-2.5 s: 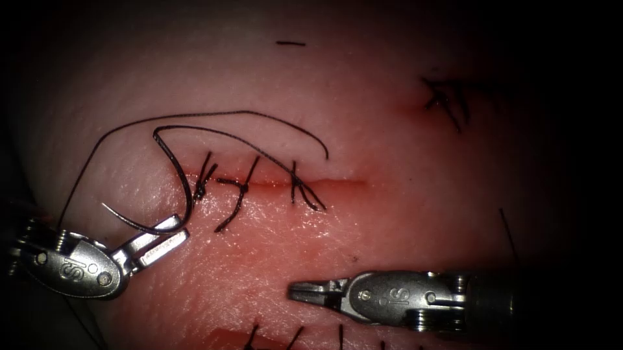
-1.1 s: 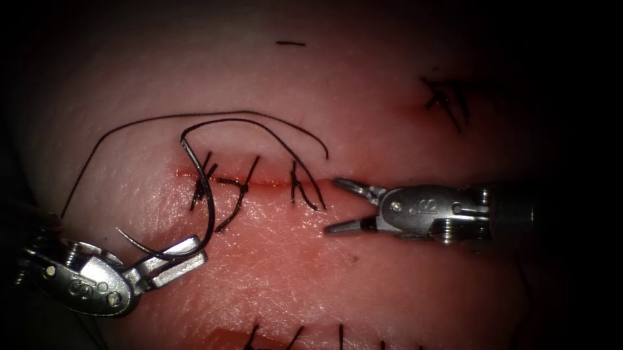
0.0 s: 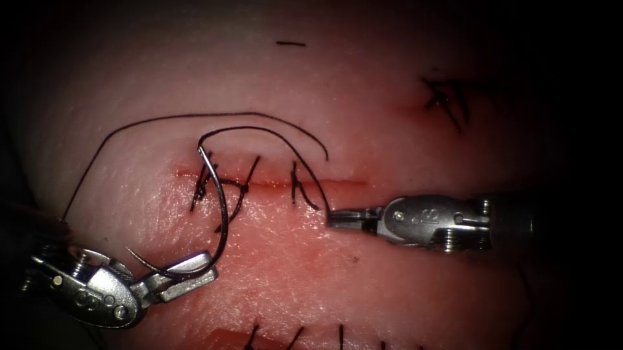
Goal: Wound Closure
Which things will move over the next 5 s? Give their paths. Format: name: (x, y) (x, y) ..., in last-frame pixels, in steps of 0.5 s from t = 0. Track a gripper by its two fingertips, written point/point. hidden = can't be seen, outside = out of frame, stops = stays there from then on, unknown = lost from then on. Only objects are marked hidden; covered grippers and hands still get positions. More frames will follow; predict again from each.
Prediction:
curved suture needle: (191, 222) (185, 235) (178, 248) (160, 248) (137, 245) (115, 242) (111, 241) (111, 240) (112, 240) (108, 234) (87, 223)
black suture thread: (212, 157) (224, 191) (236, 225) (236, 229) (232, 227) (228, 224) (227, 224) (226, 224) (224, 231) (219, 242) (209, 243)
left gripper: (206, 256)/(214, 273) (201, 270)/(208, 287) (195, 284)/(202, 301) (176, 284)/(182, 300) (153, 280)/(160, 297) (130, 277)/(137, 293) (127, 276)/(134, 292) (128, 275)/(135, 291) (129, 274)/(137, 290) (125, 267)/(133, 283) (105, 256)/(112, 273)
right gripper: (330, 215)/(329, 223) (310, 274)/(309, 280) (289, 332)/(288, 338) (296, 304)/(296, 321) (310, 253)/(312, 286) (324, 203)/(327, 251) (323, 203)/(325, 239) (318, 215)/(319, 234) (308, 253)/(308, 261) (296, 298)/(296, 306) outside

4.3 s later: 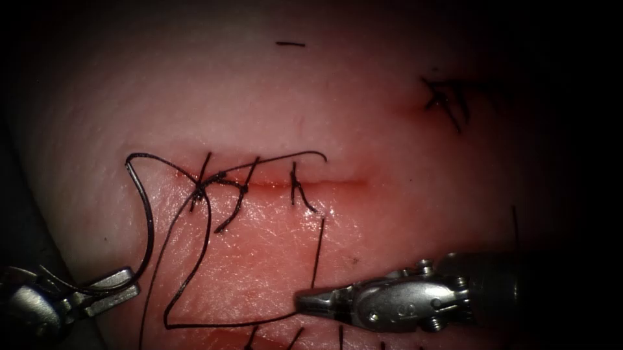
curved suture needle: (113, 239) (100, 226) (68, 220) (47, 210) (29, 203) (28, 204) (28, 205) (29, 203) (32, 204) (35, 206) (37, 208)
black suture thread: (222, 241) (215, 242) (200, 245) (191, 241) (185, 237) (185, 238) (185, 238) (187, 237) (192, 235) (196, 233) (200, 232)
left gripper: (129, 272)/(137, 289) (118, 259)/(126, 275) (85, 253)/(92, 269) (55, 242)/(63, 258) (32, 234)/(40, 249) (32, 237)/(41, 253) (32, 238)/(41, 253) (34, 236)/(43, 252) (37, 236)/(46, 251) (40, 237)/(48, 252) (43, 237)/(51, 253)
right gripper: (296, 298)/(296, 306) outside outside outside (327, 249)/(329, 302) (313, 214)/(316, 259) (306, 212)/(308, 233) (308, 241)/(308, 248) outside outside outside

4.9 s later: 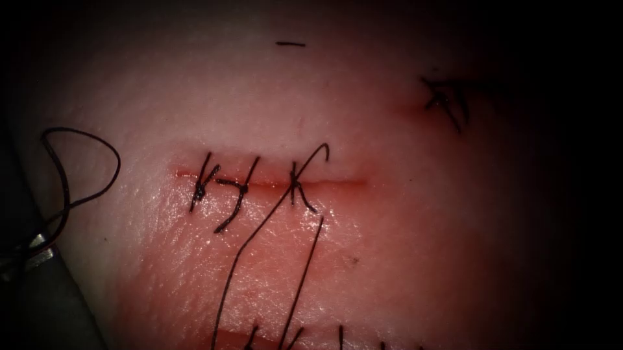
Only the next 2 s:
right gripper: outside outside outside (325, 304)/(328, 349) (349, 240)/(348, 291)

